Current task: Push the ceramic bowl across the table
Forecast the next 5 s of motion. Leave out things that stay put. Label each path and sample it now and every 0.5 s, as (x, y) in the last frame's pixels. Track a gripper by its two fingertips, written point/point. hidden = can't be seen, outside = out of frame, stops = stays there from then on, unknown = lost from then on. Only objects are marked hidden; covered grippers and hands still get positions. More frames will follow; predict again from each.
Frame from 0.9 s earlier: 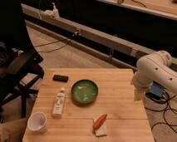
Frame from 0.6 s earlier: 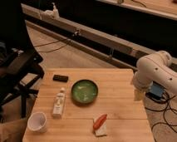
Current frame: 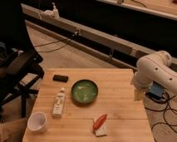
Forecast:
robot's right gripper: (136, 101)/(132, 85) (136, 101)/(132, 85) (136, 100)/(132, 86) (134, 94)/(134, 91) (122, 90)/(121, 89) (112, 94)/(112, 92) (110, 95)/(109, 94) (109, 95)/(109, 94) (104, 96)/(104, 95) (104, 96)/(104, 95) (103, 96)/(103, 95)

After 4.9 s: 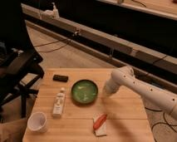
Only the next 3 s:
green ceramic bowl: (85, 92) (85, 92) (79, 91) (74, 90) (69, 89) (65, 88) (63, 87)
plastic bottle with white label: (59, 104) (59, 104) (58, 104) (56, 104) (55, 104) (53, 105) (53, 105)
robot's right gripper: (104, 96)/(103, 95) (101, 97)/(101, 96) (95, 98)/(95, 97) (90, 98)/(89, 97) (83, 99)/(83, 98) (79, 99)/(78, 98) (75, 96)/(74, 95)

